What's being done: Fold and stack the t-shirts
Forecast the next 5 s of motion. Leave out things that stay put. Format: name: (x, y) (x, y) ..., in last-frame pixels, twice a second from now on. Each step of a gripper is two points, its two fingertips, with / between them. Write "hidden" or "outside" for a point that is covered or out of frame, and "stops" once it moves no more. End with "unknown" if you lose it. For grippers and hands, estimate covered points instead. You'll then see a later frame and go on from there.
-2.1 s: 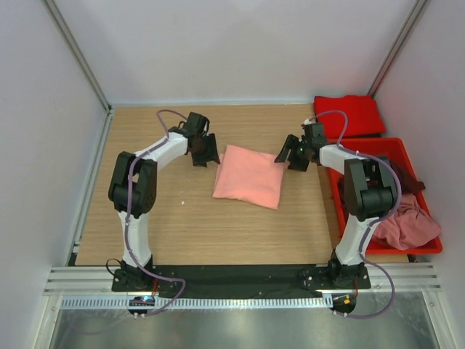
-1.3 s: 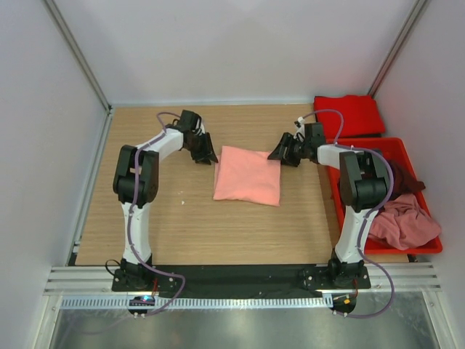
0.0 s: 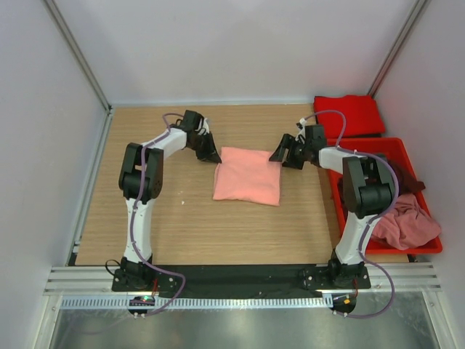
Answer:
folded salmon-pink t-shirt: (248, 176) (248, 176) (248, 176) (248, 176) (248, 176) (248, 176) (248, 176) (247, 176) (253, 174) (268, 156) (292, 136)
robot's left gripper: (221, 162)/(221, 162) (221, 162)/(221, 162) (221, 162)/(221, 162) (220, 162)/(220, 162) (220, 162)/(220, 162) (220, 162)/(220, 162) (220, 162)/(220, 162) (220, 162)/(220, 162) (201, 159)/(209, 153) (185, 163)/(195, 158) (186, 170)/(196, 165)
robot's right gripper: (270, 161)/(282, 165) (271, 161)/(287, 167) (268, 160)/(283, 166) (269, 160)/(280, 165) (268, 161)/(276, 166) (272, 167)/(284, 174) (265, 162)/(277, 170) (272, 169)/(274, 170) (275, 166)/(275, 166) (284, 137)/(285, 137) (312, 117)/(313, 117)

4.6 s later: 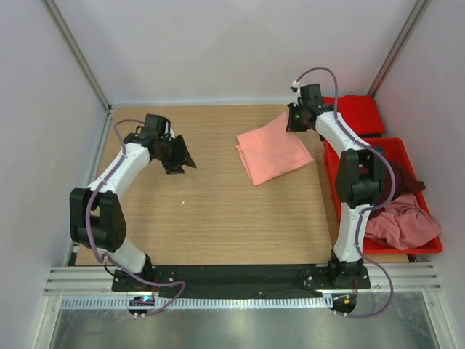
folded salmon-pink t-shirt: (273, 149) (300, 130) (319, 117) (336, 112) (344, 112) (346, 111) stops
robot's left gripper: (186, 171)/(195, 166) (187, 170)/(197, 165) (189, 170)/(199, 165) (192, 170)/(201, 165) (193, 170)/(202, 165) (193, 171)/(202, 166) (192, 170)/(201, 165) (193, 170)/(202, 164) stops
robot's right gripper: (289, 129)/(290, 129) (323, 111)/(323, 111) (332, 95)/(332, 95) (365, 92)/(365, 92) (362, 104)/(362, 104) (368, 102)/(369, 102) (375, 101)/(375, 101) (370, 95)/(385, 98) (354, 85)/(356, 87) (319, 94)/(321, 96) (313, 95)/(315, 96)

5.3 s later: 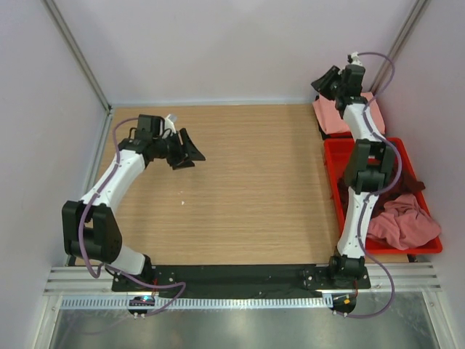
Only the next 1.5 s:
robot's left gripper: (196, 164)/(205, 158) (187, 135)/(202, 129) (181, 159)/(197, 156) (180, 164)/(197, 161)
robot's right gripper: (311, 84)/(316, 87) (287, 116)/(310, 123) (298, 168)/(321, 175) (300, 167)/(323, 175)

